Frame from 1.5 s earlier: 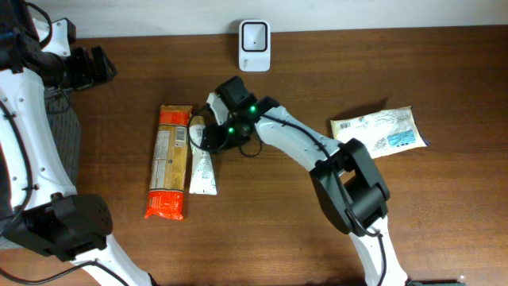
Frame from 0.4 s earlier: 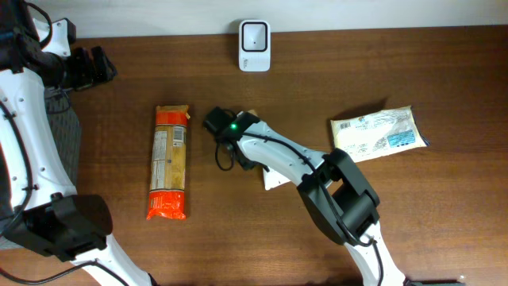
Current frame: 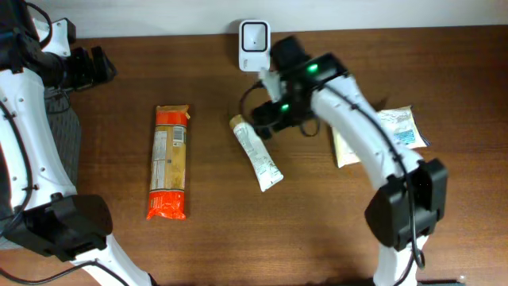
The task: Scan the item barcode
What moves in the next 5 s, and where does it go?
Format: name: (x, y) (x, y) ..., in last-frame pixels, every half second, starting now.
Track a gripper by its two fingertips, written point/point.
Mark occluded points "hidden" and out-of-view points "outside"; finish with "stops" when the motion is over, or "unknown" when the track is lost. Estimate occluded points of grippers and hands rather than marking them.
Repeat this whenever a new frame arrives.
white tube with gold cap: (256, 153) (257, 150) (258, 148) (276, 98) hidden (270, 41) (267, 45) (281, 75) (327, 135) (345, 147) (348, 147)
white pouch with blue label: (379, 135) (379, 135) (379, 135) (379, 135) (379, 135) (379, 135) (379, 135) (380, 136) (382, 138) (392, 138) (395, 138)
right gripper: (254, 131)/(260, 116) (255, 143)/(265, 132) (255, 156)/(269, 148) (271, 111)/(276, 106) (262, 46)/(274, 40) (264, 44)/(276, 35) (265, 54)/(276, 45) (279, 85)/(293, 77) (320, 141)/(338, 140) (272, 120)/(280, 107) (172, 162)/(183, 150)

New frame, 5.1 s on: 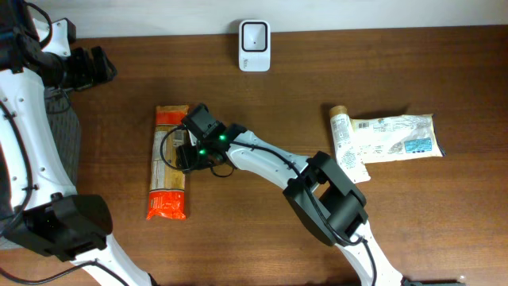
orange spaghetti packet: (169, 162) (204, 154) (239, 146) (267, 140) (269, 143) (261, 150) (205, 171) (229, 167) (229, 167) (228, 165) (233, 168)
right gripper: (170, 162)/(184, 154) (199, 162)/(215, 151) (228, 162)/(247, 147) (254, 162)/(273, 145) (264, 163)/(282, 146) (257, 169)/(273, 152) (211, 176)/(217, 160) (243, 152)/(242, 135) (225, 172)/(245, 162) (203, 192)/(219, 178) (210, 195)/(228, 179)

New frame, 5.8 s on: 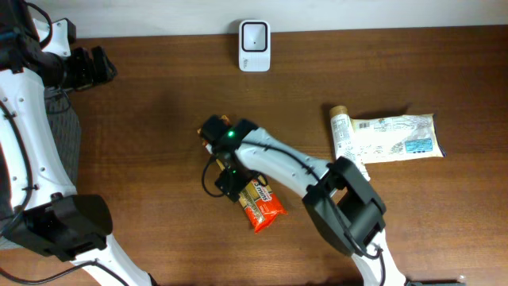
white tube with gold cap: (348, 147) (348, 147) (348, 147) (348, 147) (348, 147) (348, 147) (348, 147) (348, 147) (357, 149) (378, 153) (387, 154)
orange spaghetti packet: (242, 174) (241, 169) (259, 127) (283, 97) (275, 93) (277, 34) (278, 54) (275, 88) (316, 127) (348, 146) (351, 146)
white pouch with blue label: (395, 138) (395, 138) (395, 138) (395, 138) (395, 138) (395, 138) (395, 138) (395, 138) (408, 140) (430, 141) (440, 141)
right gripper: (233, 193)/(258, 176) (241, 184)/(259, 170) (259, 148)/(268, 138) (278, 121)/(287, 113) (273, 117)/(282, 108) (274, 50)/(292, 43) (277, 69)/(291, 56) (275, 112)/(295, 99) (310, 142)/(332, 137) (335, 120)/(345, 106) (380, 118)/(416, 108)

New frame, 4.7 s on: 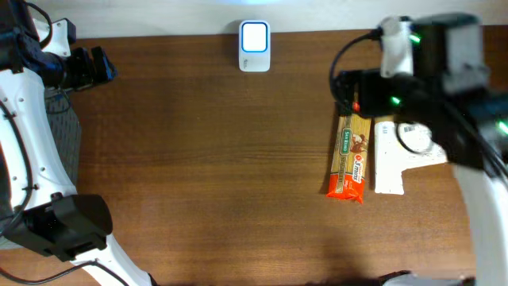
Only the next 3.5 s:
left gripper: (116, 73)/(102, 49) (116, 73)/(102, 49) (116, 73)/(102, 49) (129, 102)/(117, 76) (144, 137)/(137, 109) (162, 166)/(135, 150) (170, 177)/(119, 176) (169, 180)/(119, 179)
right gripper: (337, 100)/(338, 76) (409, 130)/(468, 129) (374, 161)/(425, 159) (359, 169)/(406, 165) (357, 171)/(403, 167) stops

